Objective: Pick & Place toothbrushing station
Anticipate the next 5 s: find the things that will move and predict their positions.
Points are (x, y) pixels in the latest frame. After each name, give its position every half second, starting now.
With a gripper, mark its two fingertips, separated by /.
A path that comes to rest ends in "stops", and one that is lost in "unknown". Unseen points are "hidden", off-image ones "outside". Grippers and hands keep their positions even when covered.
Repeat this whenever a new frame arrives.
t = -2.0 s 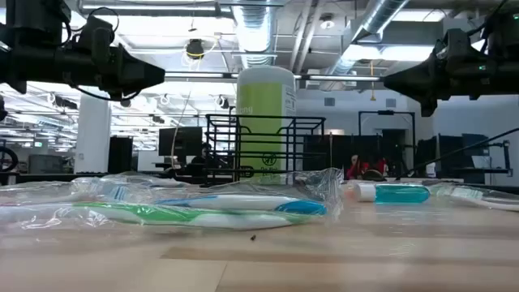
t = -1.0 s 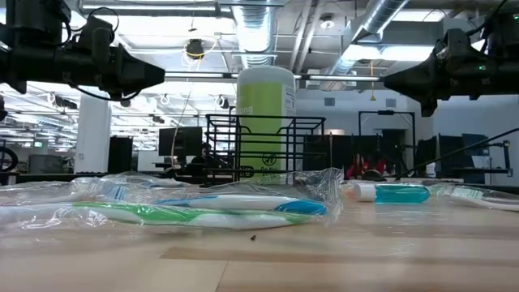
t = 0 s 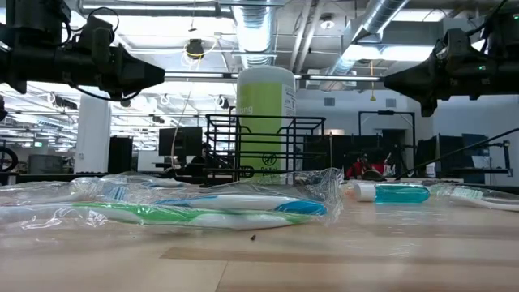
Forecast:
robot's right gripper: (383, 81)/(383, 84) (384, 75)/(383, 78) (380, 91)/(381, 93) (377, 136)/(378, 136) (366, 164)/(368, 163) (365, 173)/(368, 171) (367, 175)/(369, 173) (366, 176)/(369, 172) (366, 187)/(368, 183) (362, 184)/(362, 183) (361, 176)/(361, 176)

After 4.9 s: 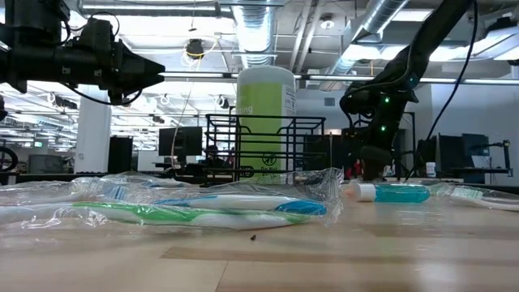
wrapped purple toothbrush: (383, 183) (372, 151) (338, 106) (314, 64) (305, 44) (299, 30) (289, 26) (281, 29) (281, 28) (279, 34) (249, 44)
robot's left gripper: (165, 78)/(166, 70) (165, 78)/(166, 70) (165, 71)/(165, 61) (172, 54)/(171, 43) (202, 37)/(201, 26) (244, 13)/(243, 2) (263, 5)/outside (280, 11)/outside (279, 1)/outside (280, 7)/(280, 6) (248, 18)/(248, 17)
robot's right gripper: (363, 182)/(363, 182) (340, 132)/(340, 132) (317, 80)/(317, 80) (299, 32)/(299, 32) outside outside outside outside outside outside outside

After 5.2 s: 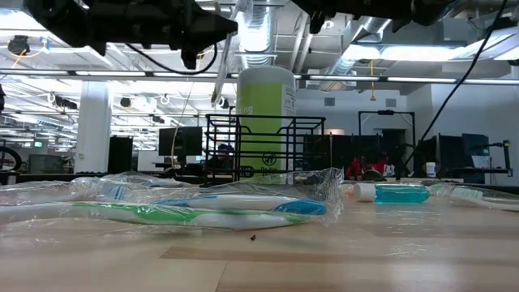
wrapped purple toothbrush: (230, 49) (237, 63) (242, 76) (236, 88) (236, 97) (239, 112) (232, 121) (232, 123) stops
robot's left gripper: (238, 29)/(238, 28) (245, 49)/(245, 48) (250, 56)/(250, 55) (238, 57)/(238, 57) (244, 77)/(245, 77) (246, 93)/(246, 92) (240, 101)/(240, 100) (239, 105)/(240, 103) (238, 107)/(240, 101) (226, 95)/(228, 87) (194, 108)/(199, 105)

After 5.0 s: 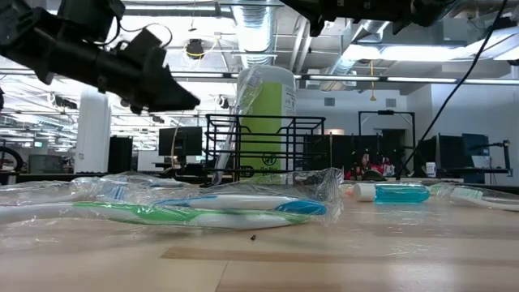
wrapped maroon and white toothbrush: (144, 182) (144, 182) (144, 182) (144, 182) (144, 182) (144, 182) (144, 181) (150, 168) (168, 133) (186, 90) (200, 54)
robot's left gripper: (194, 108)/(199, 105) (172, 141)/(179, 139) (148, 164)/(155, 164) (137, 176)/(144, 176) (134, 180)/(141, 179) (125, 185)/(131, 186) (127, 187)/(127, 187) (143, 168)/(143, 168) (161, 128)/(161, 128) (178, 79)/(178, 79) (186, 52)/(186, 52)

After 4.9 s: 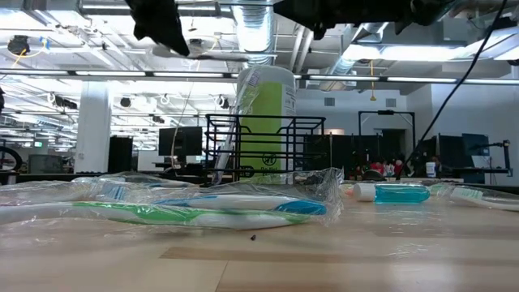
wrapped maroon and white toothbrush: (200, 55) (202, 50) (201, 49) (201, 47) (201, 45) (202, 45) (203, 45) (208, 47) (212, 35) (227, 15) (269, 2)
robot's left gripper: (187, 54)/(187, 54) (187, 51)/(187, 51) (185, 48)/(185, 48) (183, 44)/(183, 44) (183, 43)/(183, 43) (184, 43)/(184, 43) (184, 43)/(184, 43) (184, 40)/(185, 39) (180, 16)/(181, 13) (176, 18)/(177, 15) (173, 23)/(173, 19)
robot's right gripper: (275, 6)/(275, 6) (253, 5)/(253, 5) (235, 31)/(234, 31) (228, 36)/(227, 31) (219, 47)/(218, 42) (212, 51)/(212, 46) (213, 53)/(213, 52) (217, 55)/(217, 55) (221, 43)/(221, 43) (226, 27)/(226, 27) outside

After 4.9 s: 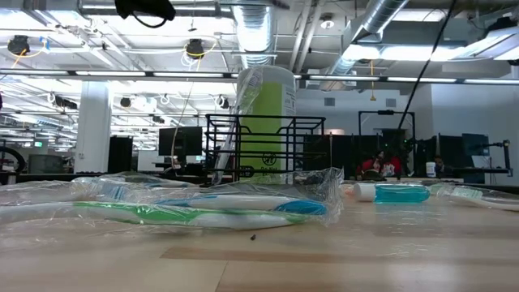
wrapped maroon and white toothbrush: (264, 2) (292, 2) (309, 8) (307, 23) (295, 44) (287, 62) (280, 71) (283, 79) (285, 84) (286, 89) (289, 93)
robot's left gripper: (173, 19)/(174, 16) (176, 19)/(177, 16) (179, 17)/(179, 13) (183, 11)/(184, 7) (183, 9)/(184, 6) (184, 8)/(185, 4) stops
robot's right gripper: outside outside outside (302, 4)/(302, 5) (285, 44)/(285, 45) (282, 56)/(283, 57) (274, 77)/(274, 78) (276, 87)/(277, 88) (276, 95)/(277, 98) (277, 91)/(278, 94) (284, 82)/(284, 87)

